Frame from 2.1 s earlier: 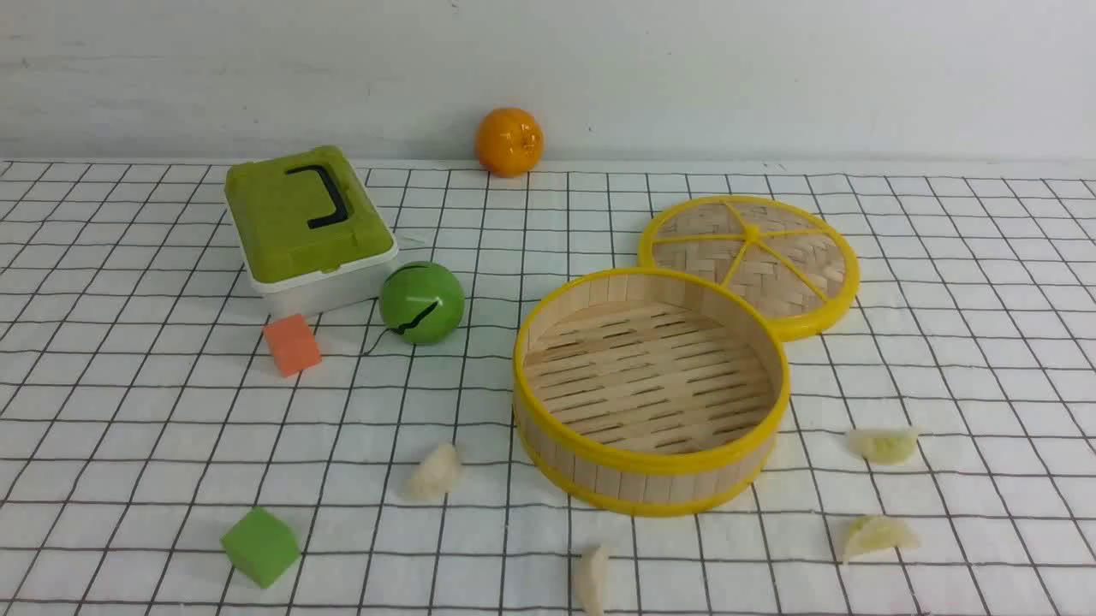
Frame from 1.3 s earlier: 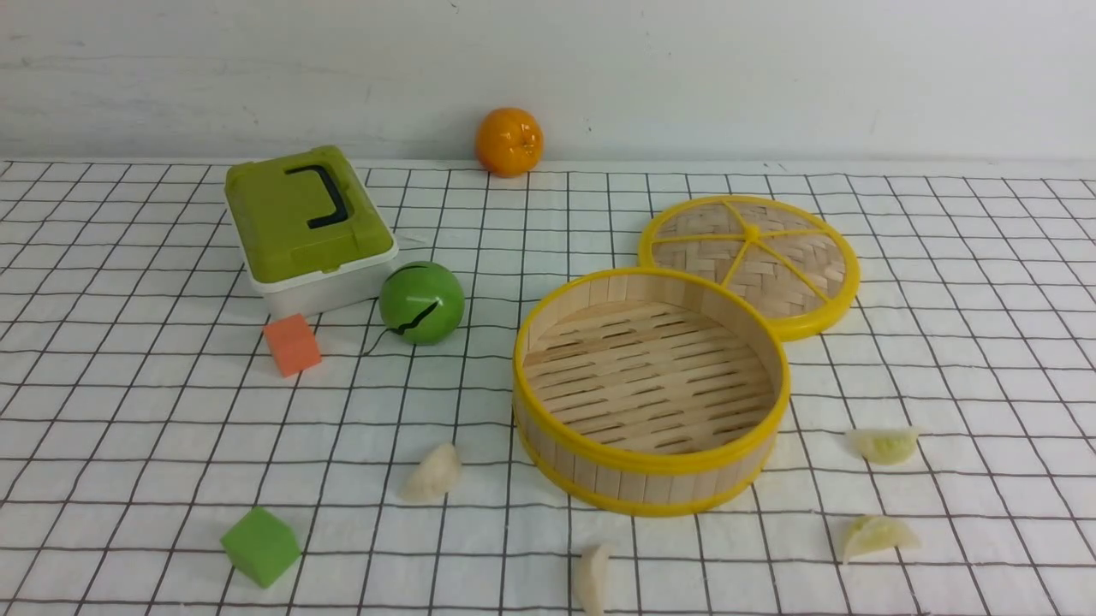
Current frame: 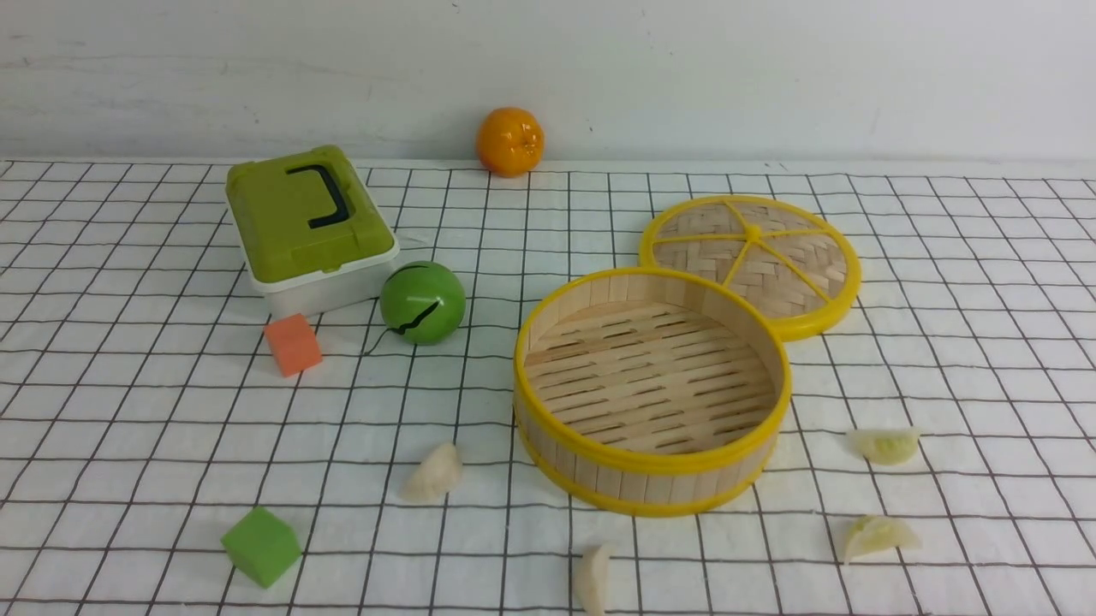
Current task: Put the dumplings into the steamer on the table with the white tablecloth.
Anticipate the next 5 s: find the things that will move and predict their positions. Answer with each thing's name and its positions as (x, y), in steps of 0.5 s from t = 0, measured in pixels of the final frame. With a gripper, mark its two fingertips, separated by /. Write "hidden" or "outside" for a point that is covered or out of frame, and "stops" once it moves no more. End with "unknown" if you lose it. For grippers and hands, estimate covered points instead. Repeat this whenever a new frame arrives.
white dumpling: (433, 472) (433, 472) (433, 472) (433, 472) (433, 472) (433, 472) (433, 469) (527, 400) (672, 329) (674, 364) (676, 363)
robot's left gripper: outside outside (24, 594)/(2, 561) outside (67, 502)/(67, 502) (314, 449)/(381, 473) (419, 456)/(471, 485) (486, 380)/(520, 395) (670, 321)/(705, 326) (623, 339)/(692, 354) (475, 424)/(566, 455)
robot's right gripper: outside outside outside outside (997, 548)/(998, 547) outside outside (1009, 614)/(1011, 612) outside outside outside

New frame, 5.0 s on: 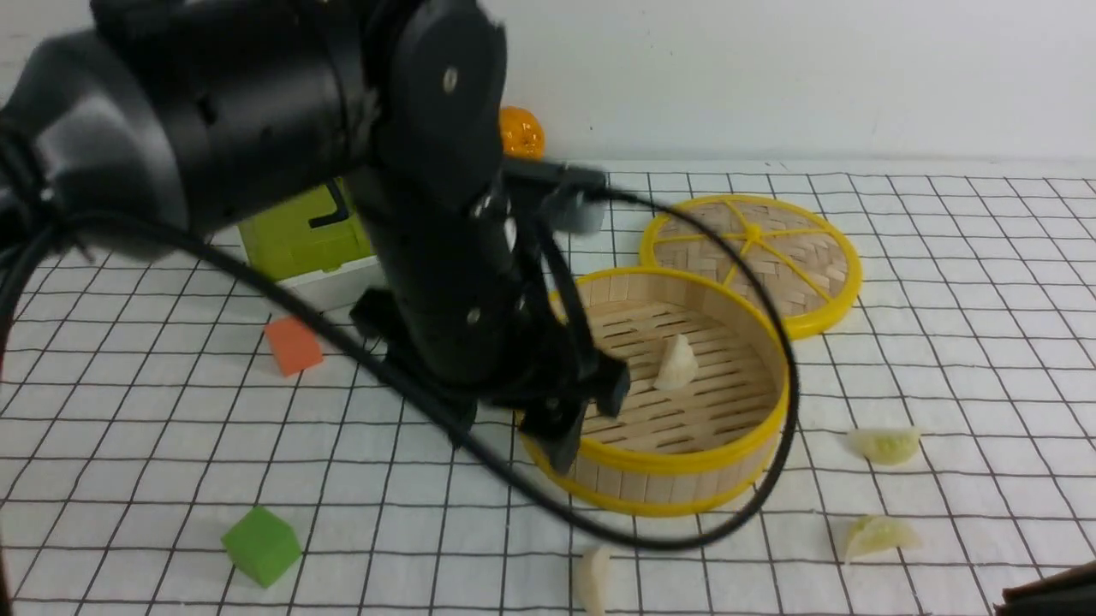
white dumpling: (592, 578) (592, 578) (620, 446) (647, 313) (612, 367) (618, 359) stops
robot's left gripper: (475, 424)/(566, 455) (565, 552)/(649, 585) (575, 564)/(603, 577) (643, 290)/(672, 298) (599, 358)/(631, 365) (534, 201)/(590, 216) (363, 368)/(363, 368) (191, 604)/(191, 604) (188, 604)/(188, 604) (186, 606)/(186, 606) outside
robot's right gripper: outside outside/(1019, 609) outside/(1022, 608) outside/(1026, 606) outside outside (911, 533)/(971, 522) (847, 527)/(904, 521) (838, 549)/(912, 545) (858, 540)/(931, 528) (853, 546)/(891, 498)

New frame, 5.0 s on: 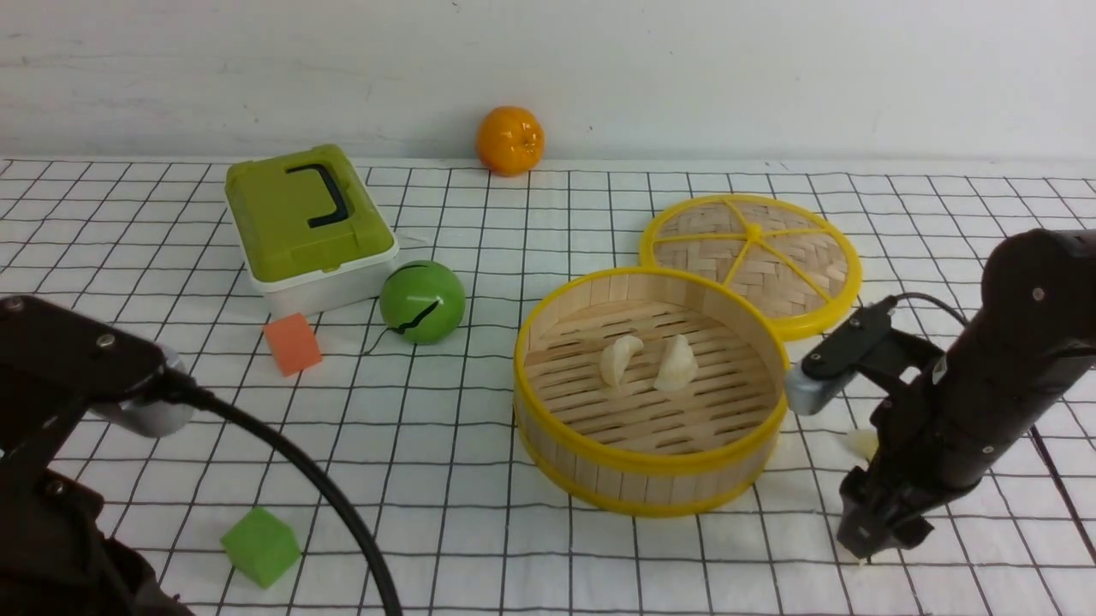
pale green dumpling: (885, 537) (889, 539) hidden hidden (919, 540) (913, 517) (876, 474) (778, 447) (681, 421) (642, 411) (642, 411)
robot's right gripper: (853, 546)/(891, 498) (882, 548)/(893, 489) (889, 565)/(877, 520) (896, 527)/(900, 491) (913, 528)/(938, 500) (904, 566)/(938, 518) (797, 382)/(819, 363) (650, 410)/(675, 400) (667, 438)/(734, 400) (885, 428)/(943, 400) (881, 451)/(899, 405)

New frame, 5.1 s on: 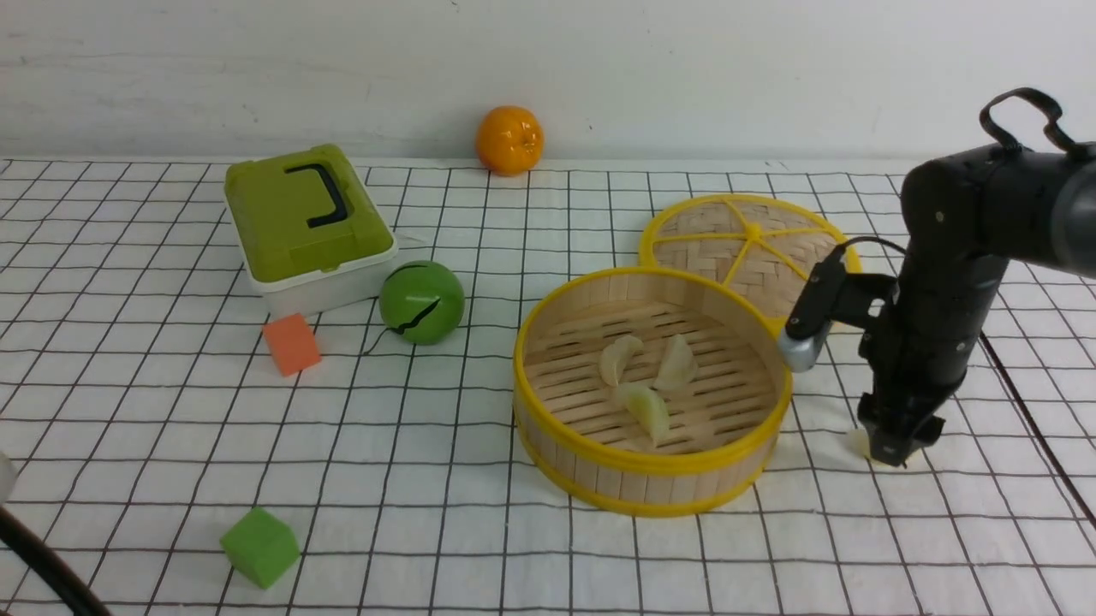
pale green dumpling: (885, 445) (866, 359) (768, 381) (696, 406) stops
robot's left gripper: outside outside (157, 603)/(168, 611) outside outside outside stops
robot's right gripper: (885, 457)/(901, 410) (889, 467)/(895, 447) (721, 363)/(743, 350) (665, 415)/(711, 397) (742, 255)/(764, 247) (1019, 229)/(1019, 229) outside outside outside outside outside

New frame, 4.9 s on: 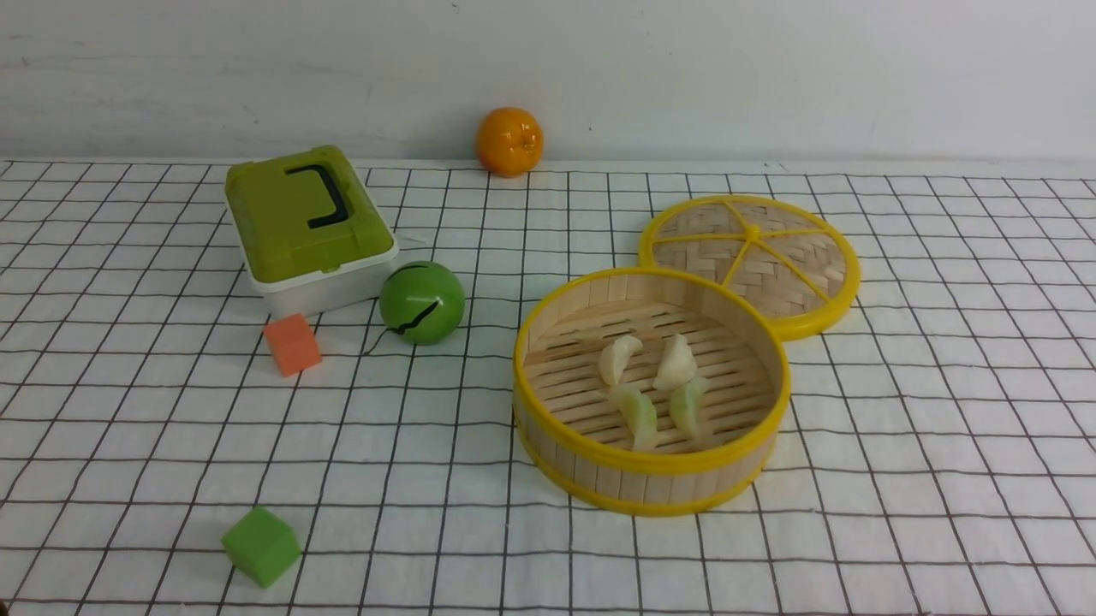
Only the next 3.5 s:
robot's left gripper: outside outside (14, 526)/(33, 533) outside outside stops

